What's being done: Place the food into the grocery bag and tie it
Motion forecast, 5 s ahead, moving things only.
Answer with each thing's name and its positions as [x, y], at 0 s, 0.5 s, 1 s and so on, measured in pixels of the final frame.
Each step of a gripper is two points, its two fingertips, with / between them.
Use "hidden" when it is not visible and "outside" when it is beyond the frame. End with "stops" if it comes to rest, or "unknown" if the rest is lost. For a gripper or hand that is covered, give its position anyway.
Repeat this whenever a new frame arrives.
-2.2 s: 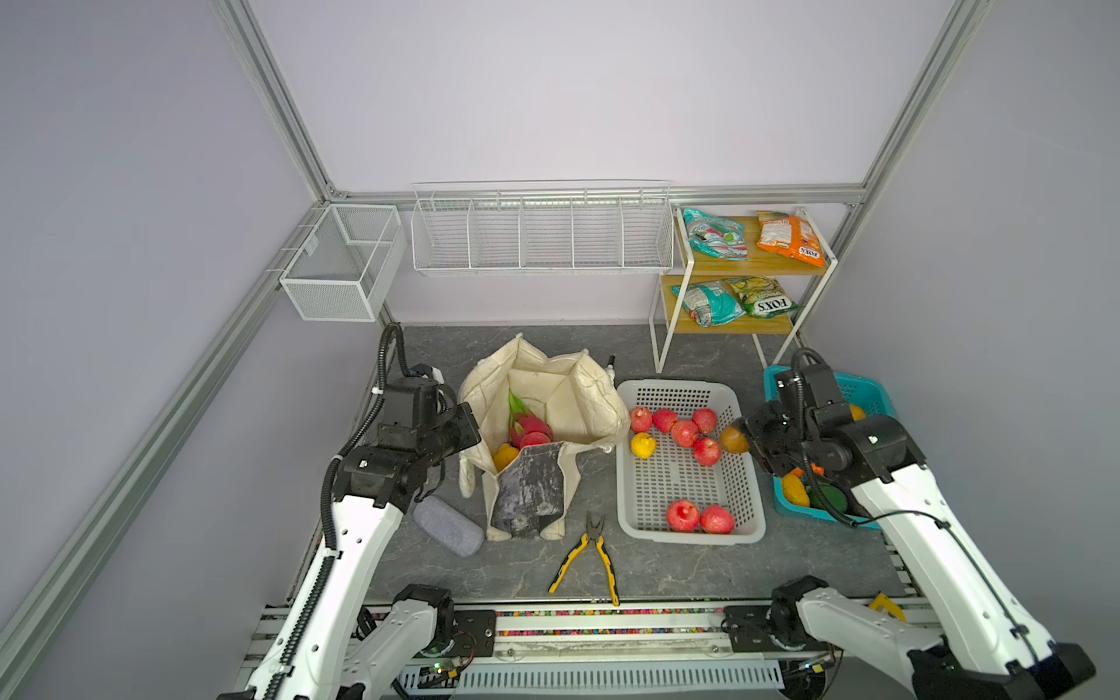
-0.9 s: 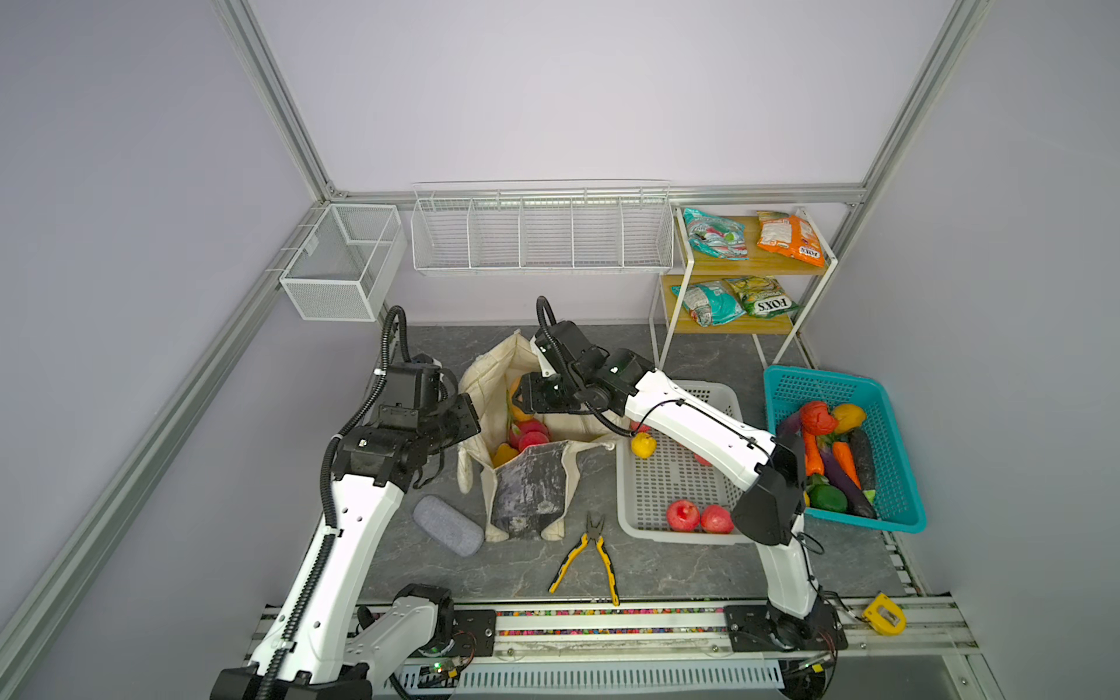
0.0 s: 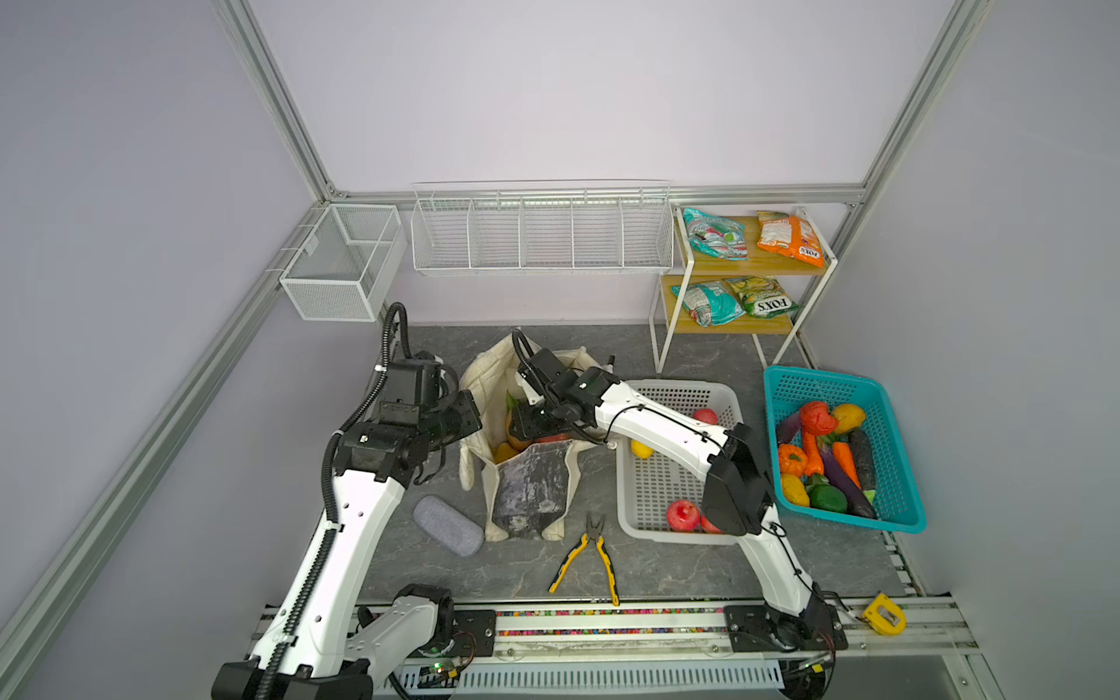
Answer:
robot's right gripper: [511, 431]/[530, 428] [505, 438]/[526, 434] [504, 446]/[534, 438] [501, 430]/[534, 414] [521, 358]/[559, 340] [696, 330]/[742, 334] [833, 389]/[870, 423] [853, 413]/[877, 449] [832, 398]/[852, 432] [815, 400]/[833, 433] [812, 397]/[828, 427]

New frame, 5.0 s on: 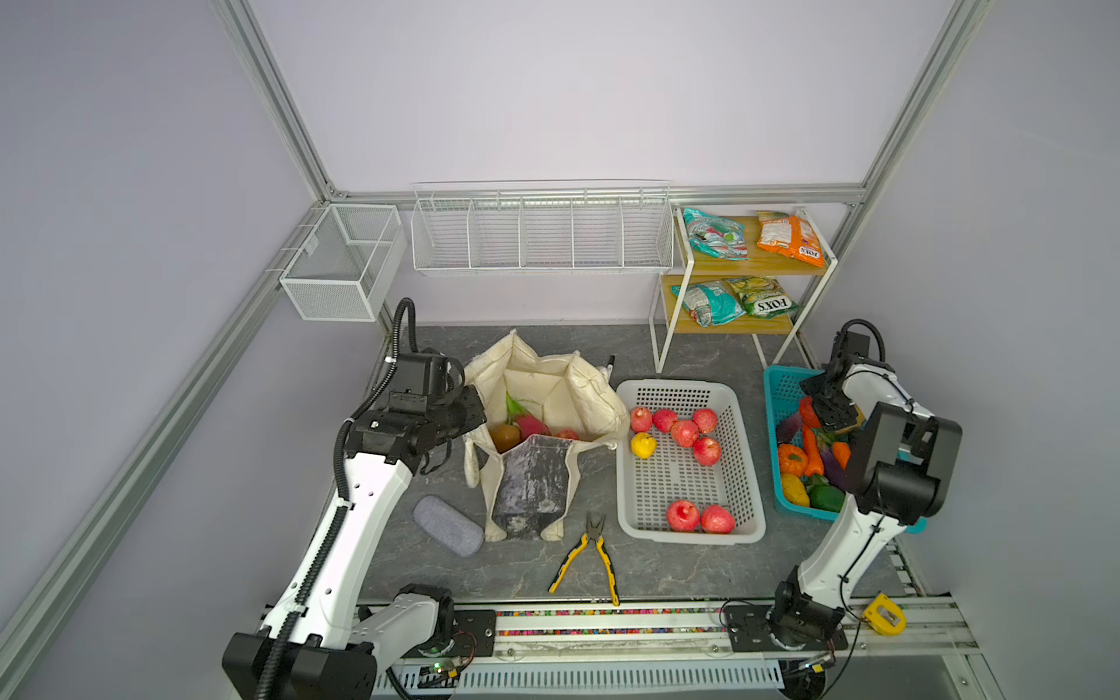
red tomato: [815, 413] [815, 413] [813, 404] [771, 410] [675, 405] [577, 392] [545, 409] [522, 425] hidden hidden hidden
robot's right gripper: [812, 397]/[827, 426] [813, 399]/[827, 427] [819, 386]/[833, 416] [771, 386]/[794, 414] [668, 382]/[698, 400] [560, 379]/[591, 384] [520, 404]/[551, 402] [503, 417]/[531, 411] [491, 448]/[518, 438] [502, 467]/[528, 454] [504, 469]/[533, 455]

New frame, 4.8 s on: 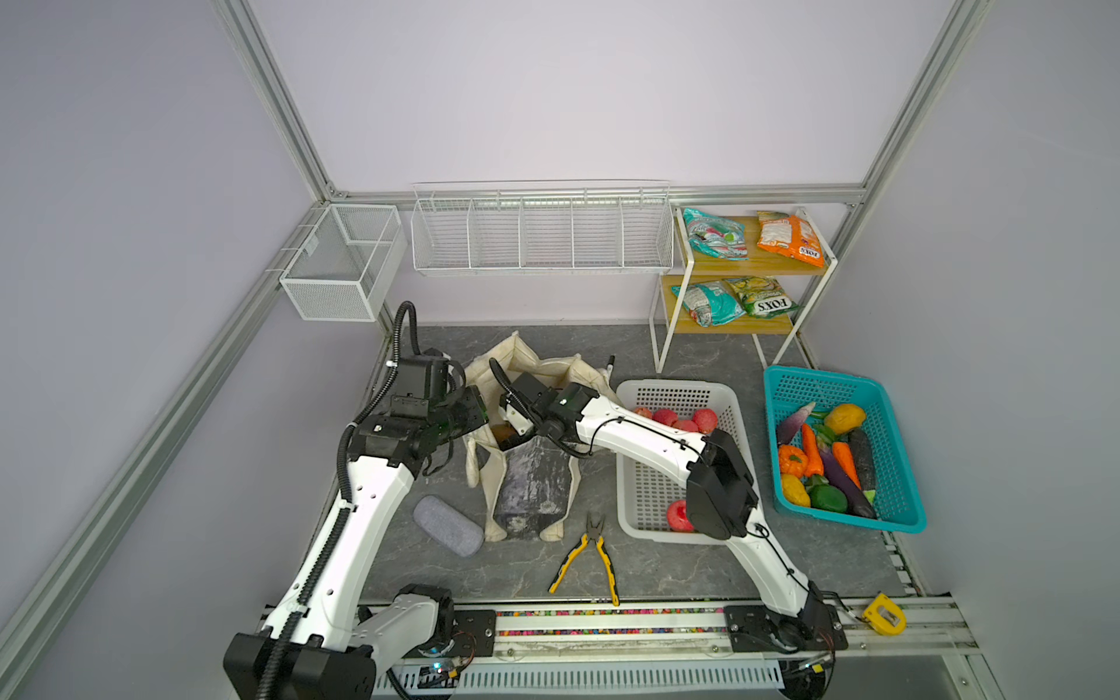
robot's right gripper: [505, 469]/[531, 456] [503, 468]/[535, 451] [501, 438]/[535, 421] [525, 370]/[563, 358] [639, 280]/[678, 287] [748, 223]/[771, 254] [764, 206]/[772, 242] [753, 212]/[760, 253] [750, 223]/[754, 258] [743, 229]/[746, 257] [732, 234]/[734, 255]

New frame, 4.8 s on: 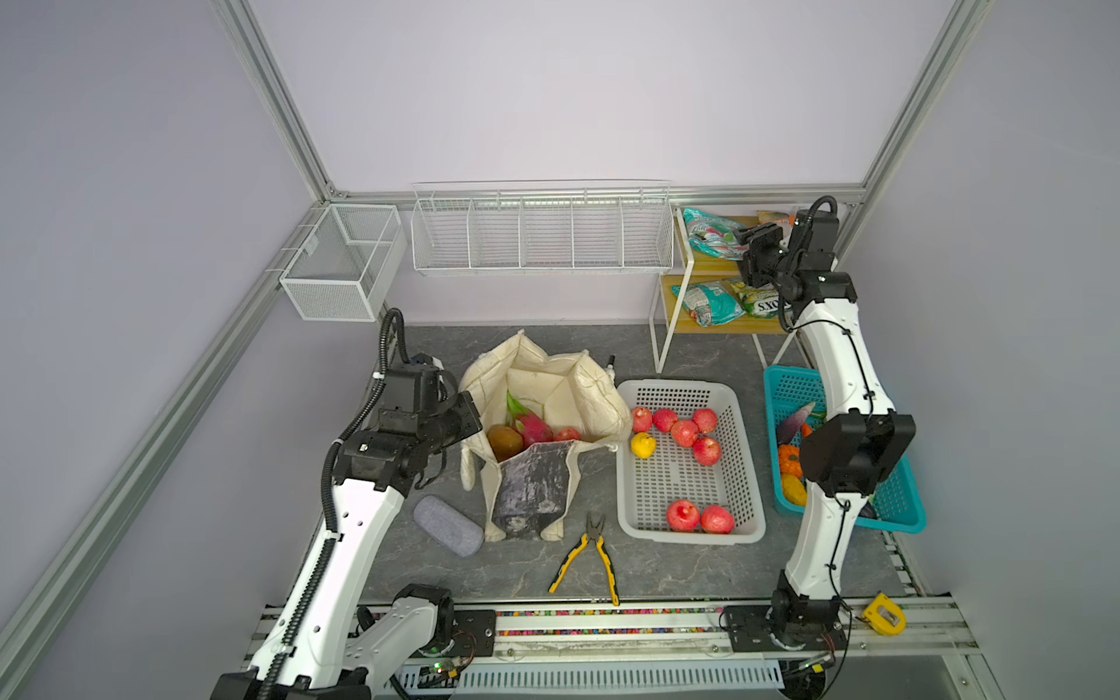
teal candy packet: [716, 235] [716, 235] [716, 233] [716, 231] [721, 199] [711, 205] [705, 199] [632, 275] [560, 349] [536, 382] [527, 397]
robot's right gripper: [735, 231]/[738, 257] [730, 235]/[731, 252] [730, 240]/[730, 245] [733, 230]/[733, 235] [743, 199]/[742, 204] [733, 199]/[733, 202] [732, 198]/[732, 199] [657, 267]/[657, 268] [573, 346]/[573, 347] [558, 372]/[560, 373] [537, 388]/[539, 388]

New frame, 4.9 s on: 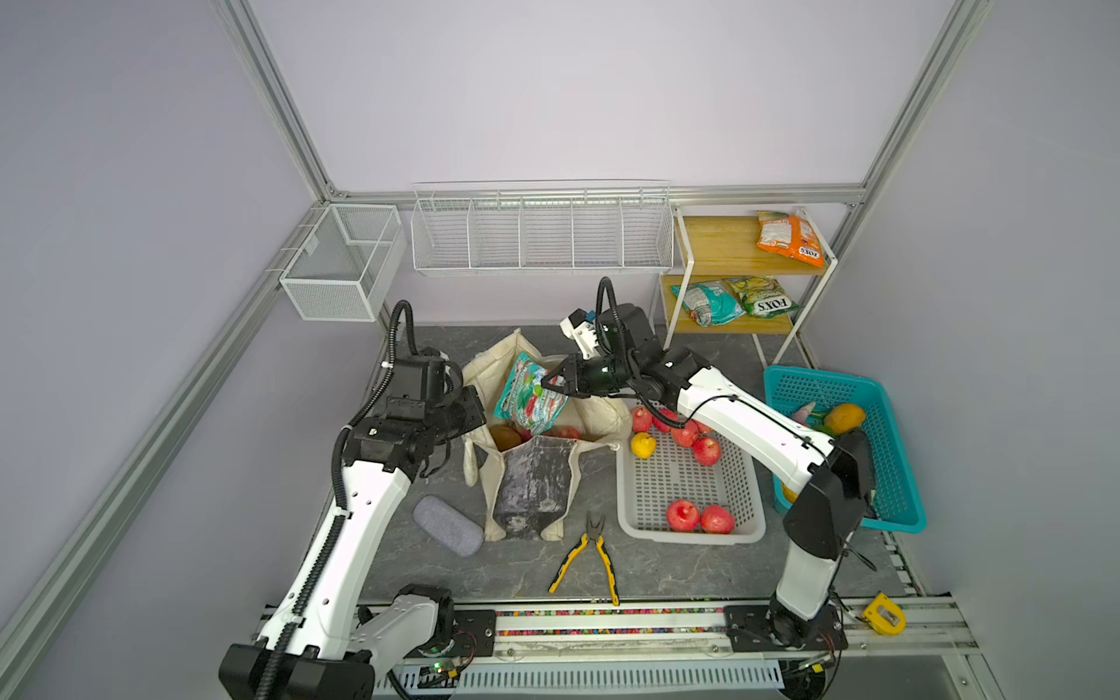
teal candy packet: [529, 395] [517, 407] [509, 422] [511, 422] [517, 426] [530, 430] stops
robot's right gripper: [541, 385]/[542, 385] [522, 397]/[523, 397] [525, 423]/[526, 423] [527, 427]/[534, 426] [526, 430]/[543, 425] [523, 408]/[550, 400] [534, 368]/[565, 356] [614, 305]/[650, 301] [730, 254]/[760, 272] [797, 222]/[807, 254] [819, 208]/[816, 243]

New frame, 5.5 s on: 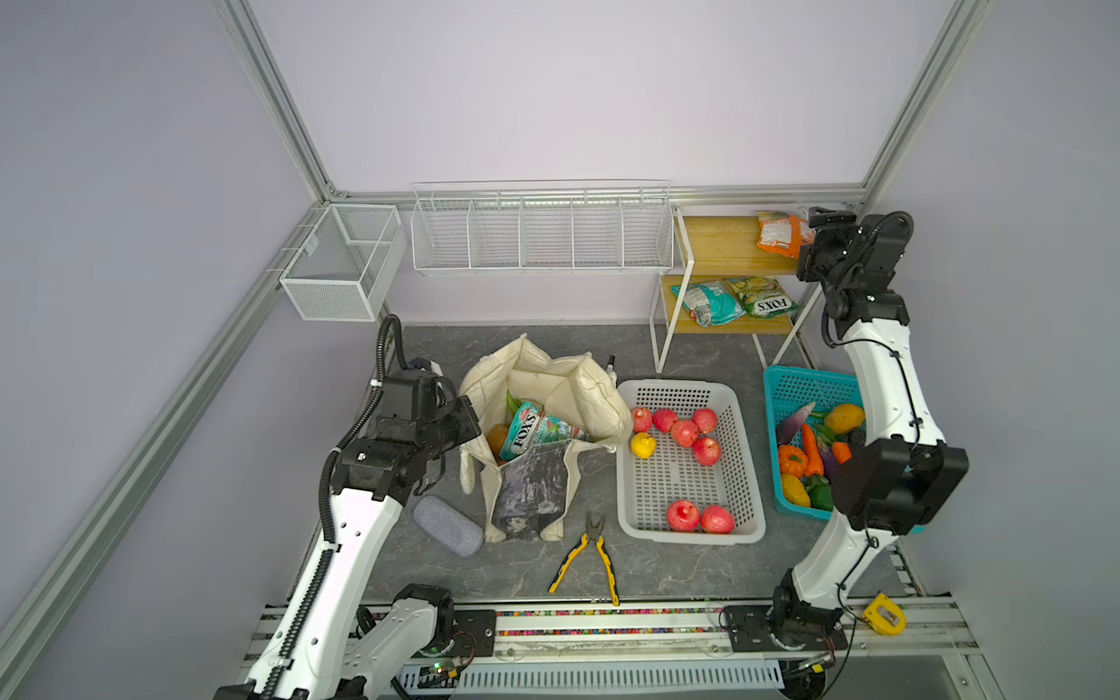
orange candy packet: [789, 236] [781, 233] [782, 233] [784, 233] [783, 232] [782, 230] [779, 228] [761, 231] [726, 229] [592, 326] [547, 385]
robot's right gripper: [812, 209]/[803, 245] [801, 219]/[789, 256] [803, 218]/[789, 259] [803, 224]/[788, 266] [802, 222]/[789, 259] [794, 242]/[789, 253] [792, 242]/[790, 247] [787, 216]/[786, 222] [753, 208]/[753, 214] [593, 320]/[596, 322] [551, 378]/[555, 379]

